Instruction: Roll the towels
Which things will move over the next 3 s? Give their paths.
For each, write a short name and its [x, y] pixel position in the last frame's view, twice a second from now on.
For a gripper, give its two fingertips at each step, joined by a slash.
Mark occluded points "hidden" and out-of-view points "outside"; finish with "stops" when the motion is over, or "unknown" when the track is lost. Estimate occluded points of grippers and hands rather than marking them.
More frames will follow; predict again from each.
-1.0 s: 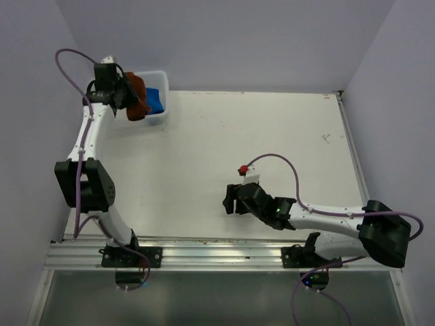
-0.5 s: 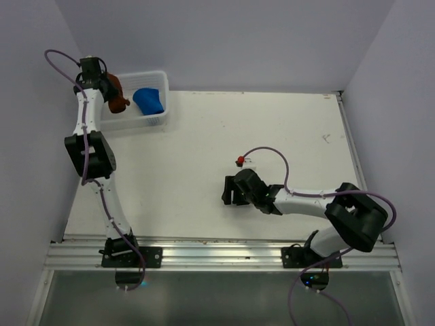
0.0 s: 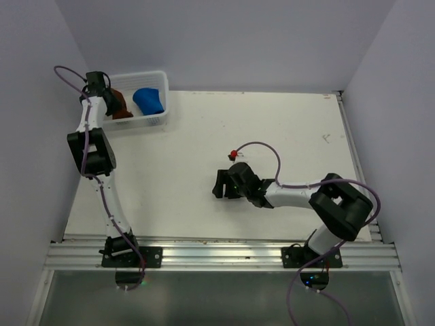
robot's left gripper: [116, 111]/[120, 108] [119, 116]/[127, 110] [116, 118]/[131, 107] [104, 92]/[121, 80] [133, 109]/[156, 102] [138, 148]/[161, 147] [137, 150]/[161, 148]
robot's right gripper: [213, 191]/[228, 190] [210, 189]/[224, 188] [209, 188]/[223, 187] [213, 187]/[228, 185] [229, 149]/[249, 147] [268, 152]/[293, 153] [269, 159]/[294, 160]

